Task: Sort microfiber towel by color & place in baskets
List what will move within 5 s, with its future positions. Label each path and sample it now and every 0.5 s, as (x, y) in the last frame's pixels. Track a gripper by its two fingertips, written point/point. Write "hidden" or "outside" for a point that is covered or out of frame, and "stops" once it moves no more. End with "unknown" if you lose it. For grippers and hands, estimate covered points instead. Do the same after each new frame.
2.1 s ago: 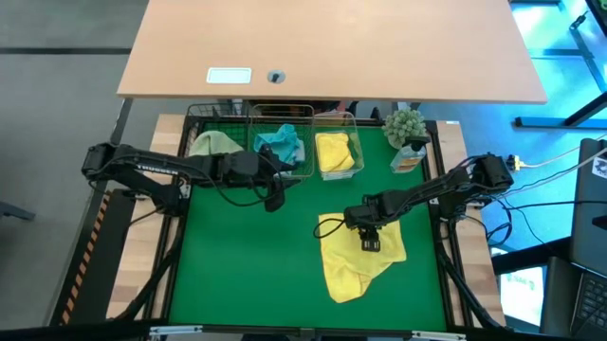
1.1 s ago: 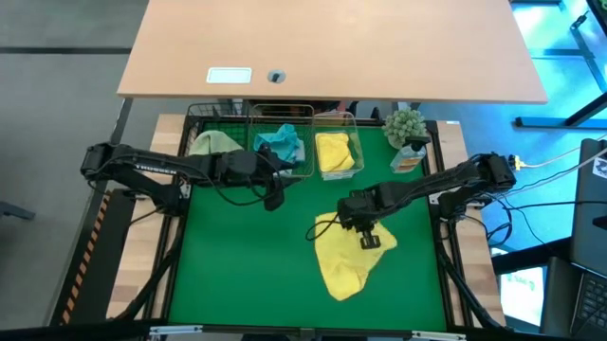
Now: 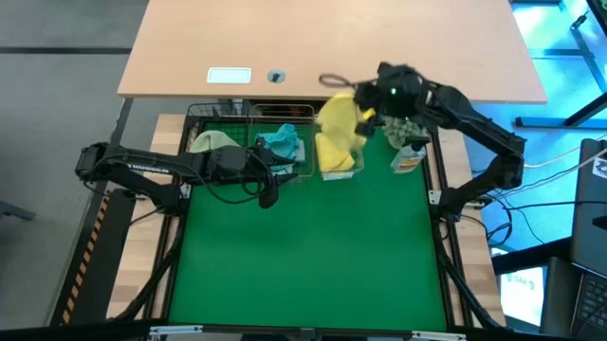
yellow microfiber towel: (342, 120) (334, 127) (334, 139) (336, 149) stops
robot's left gripper: (294, 163)/(297, 175) (294, 163)/(297, 175) (294, 163)/(297, 175) (294, 163)/(297, 175) (294, 163)/(297, 175) (293, 161)/(296, 173) (276, 149)/(279, 161) (244, 143)/(247, 155) (225, 160)/(225, 162) (232, 174)/(232, 174) (242, 184)/(242, 184)
robot's right gripper: (354, 97)/(354, 97) (340, 101)/(340, 101) (343, 130)/(343, 130) (334, 134)/(334, 134) (331, 133)/(332, 133) (332, 134)/(335, 125) (347, 120)/(350, 110) (363, 123)/(366, 111) (388, 142)/(392, 132) (392, 166)/(393, 155) (381, 175)/(382, 165)

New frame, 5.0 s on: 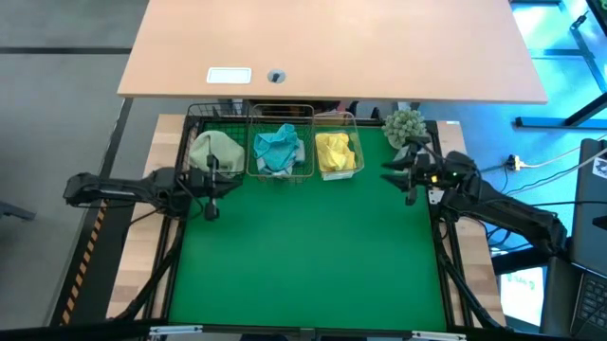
robot's right gripper: (381, 175)/(382, 165) (376, 183)/(376, 174) (375, 183)/(377, 175) (375, 181)/(377, 173) (375, 181)/(377, 173) (375, 181)/(377, 173) (375, 182)/(377, 174) (375, 195)/(375, 186) (382, 192)/(381, 182) stops

